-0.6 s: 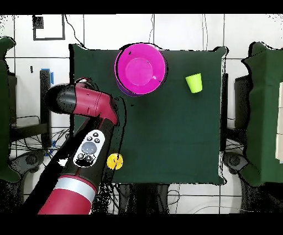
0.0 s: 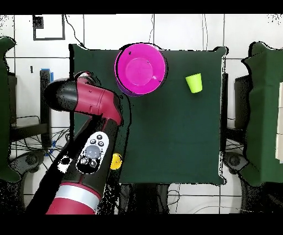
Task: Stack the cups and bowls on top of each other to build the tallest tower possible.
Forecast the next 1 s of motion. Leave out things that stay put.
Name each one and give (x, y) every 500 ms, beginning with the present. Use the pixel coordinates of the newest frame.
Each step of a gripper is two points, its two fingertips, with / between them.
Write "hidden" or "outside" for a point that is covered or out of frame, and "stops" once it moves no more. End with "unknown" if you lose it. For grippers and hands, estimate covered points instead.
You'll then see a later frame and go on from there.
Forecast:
gripper: (94, 77)/(100, 85) (86, 78)/(92, 87) (80, 87)/(86, 95)

